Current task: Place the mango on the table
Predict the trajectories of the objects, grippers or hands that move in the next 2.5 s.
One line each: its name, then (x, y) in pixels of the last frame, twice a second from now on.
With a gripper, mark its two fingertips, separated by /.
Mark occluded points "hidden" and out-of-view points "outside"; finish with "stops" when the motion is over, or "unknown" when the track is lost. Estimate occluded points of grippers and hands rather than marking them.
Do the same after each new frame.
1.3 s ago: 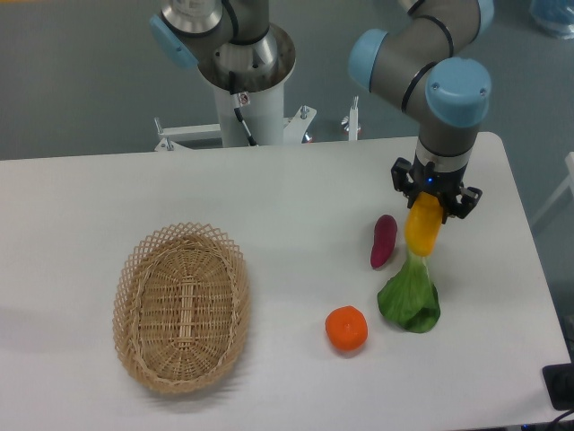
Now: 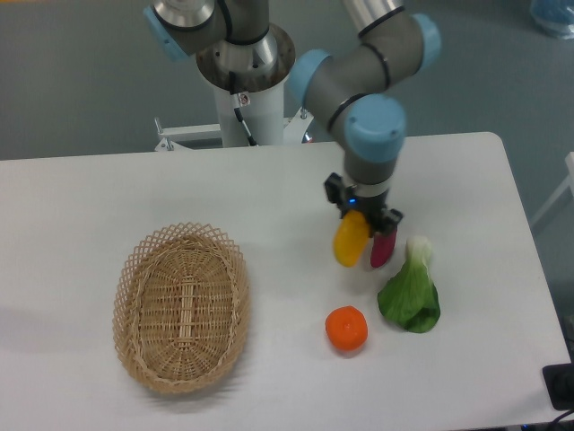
yellow mango: (352, 234) (325, 244) (318, 255) stops
gripper: (368, 231)/(349, 219) (338, 244)/(319, 231) (333, 250)/(310, 235) (345, 253)/(306, 228) (423, 242)/(375, 224) (488, 236)/(436, 219)

